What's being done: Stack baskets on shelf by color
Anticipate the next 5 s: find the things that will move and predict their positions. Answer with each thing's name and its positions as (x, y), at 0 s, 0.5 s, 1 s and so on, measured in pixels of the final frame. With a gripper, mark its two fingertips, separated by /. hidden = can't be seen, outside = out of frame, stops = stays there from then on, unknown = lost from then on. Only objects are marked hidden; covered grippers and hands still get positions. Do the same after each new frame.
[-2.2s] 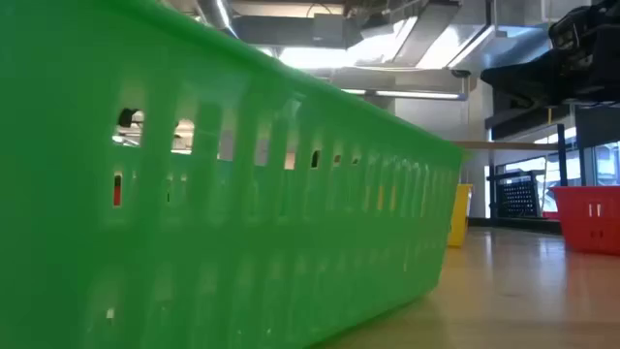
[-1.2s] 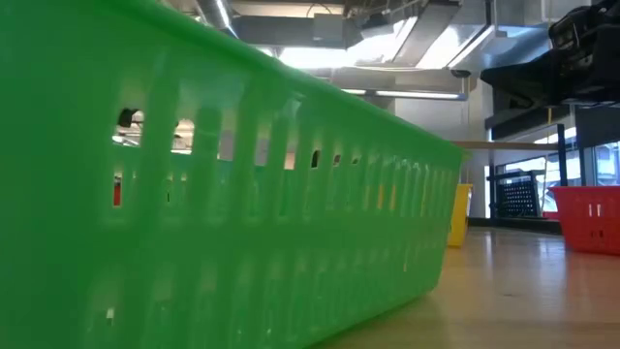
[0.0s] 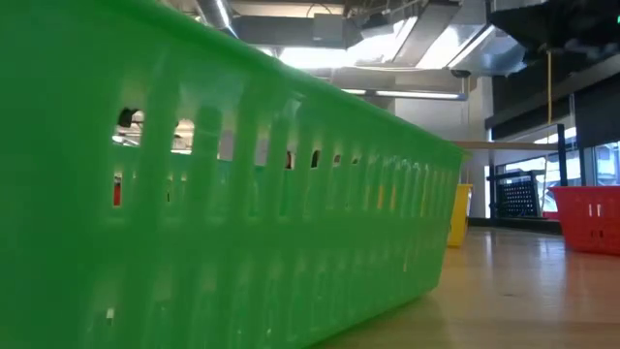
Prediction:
red plastic basket: (597, 220) (597, 220) (597, 220) (597, 220) (597, 220) (597, 220) (597, 220) (597, 220) (592, 192) (568, 128) (539, 94)
robot's left gripper: (179, 100)/(179, 100) (179, 100)/(179, 100) (173, 65)/(173, 65) (186, 46)/(186, 46) (193, 29)/(193, 29) (193, 23)/(193, 23) stops
robot's right gripper: (488, 18)/(488, 18) (445, 35)/(445, 35) (426, 35)/(426, 35) (475, 49)/(475, 49) (505, 43)/(506, 48) (585, 78)/(591, 91) (596, 144)/(602, 151) (593, 196)/(594, 197) (592, 207)/(592, 207) (559, 98)/(559, 98) (471, 45)/(471, 45)

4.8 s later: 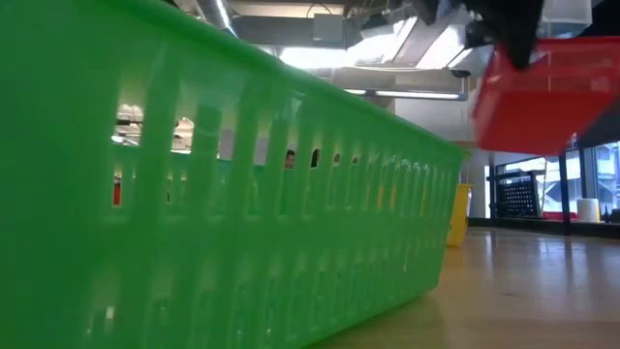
red plastic basket: (548, 94) (524, 95) (501, 95) (477, 96) (499, 121) (500, 125) stops
robot's left gripper: (193, 22)/(193, 22) (205, 22)/(205, 22) (228, 13)/(228, 13) (229, 4)/(229, 4) (229, 4)/(229, 4) (229, 4)/(229, 4) (229, 4)/(229, 4) (224, 3)/(224, 3) outside outside outside
robot's right gripper: (518, 67)/(518, 67) (422, 40)/(422, 40) (418, 70)/(418, 70) (470, 87)/(470, 87) (497, 120)/(497, 120) (499, 122)/(497, 122) (471, 85)/(469, 85) (459, 6)/(453, 10) (494, 12)/(482, 21) (485, 111)/(471, 114) (482, 169)/(467, 170)

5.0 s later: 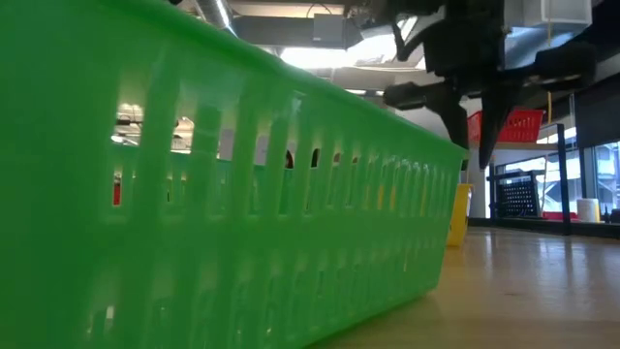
yellow plastic basket: (424, 214) (424, 214) (429, 209) (418, 128) (407, 47) (408, 67) (420, 110) (427, 121) stops
robot's right gripper: (482, 169)/(467, 170) (478, 195)/(463, 196) (463, 211)/(462, 211) (425, 104)/(425, 104) (379, 12)/(379, 12) (373, 55)/(373, 55) (391, 106)/(391, 106) (381, 130)/(385, 131) (376, 115)/(382, 116) (352, 101)/(359, 102) (360, 126)/(366, 126)

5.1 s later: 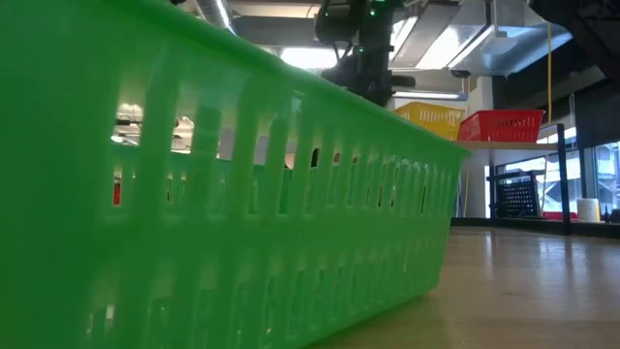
robot's left gripper: outside outside (187, 13)/(187, 9) (190, 61)/(195, 54) (190, 137)/(197, 135) (201, 170)/(208, 169) (204, 188)/(211, 189) (203, 177)/(210, 177) (232, 169)/(239, 166) (232, 170)/(239, 167) (237, 192)/(244, 190)
robot's right gripper: (366, 127)/(372, 127) (374, 127)/(379, 126) (347, 49)/(351, 50) outside outside outside stops

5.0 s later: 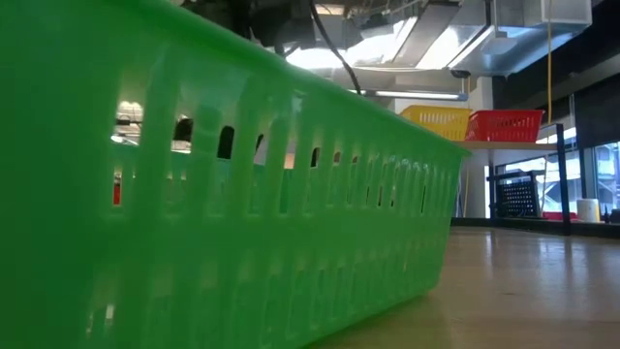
green plastic basket: hidden hidden hidden hidden (342, 59) (350, 91) (349, 100) (348, 111) stops
robot's left gripper: (237, 192)/(244, 190) (234, 197)/(235, 197) (227, 105)/(227, 105) (281, 51)/(281, 51) (330, 64)/(330, 64) (331, 90)/(331, 90) (327, 97)/(328, 96) (328, 108)/(331, 106) (329, 108)/(329, 108) (323, 63)/(323, 63) outside
robot's right gripper: outside outside outside outside outside outside outside outside outside outside outside/(369, 5)

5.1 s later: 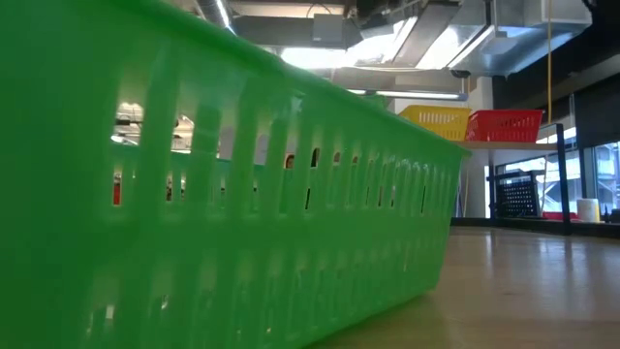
robot's right gripper: (361, 17)/(362, 24) (346, 80)/(348, 83) (346, 106)/(349, 107) (349, 74)/(350, 76) outside outside outside outside outside outside outside

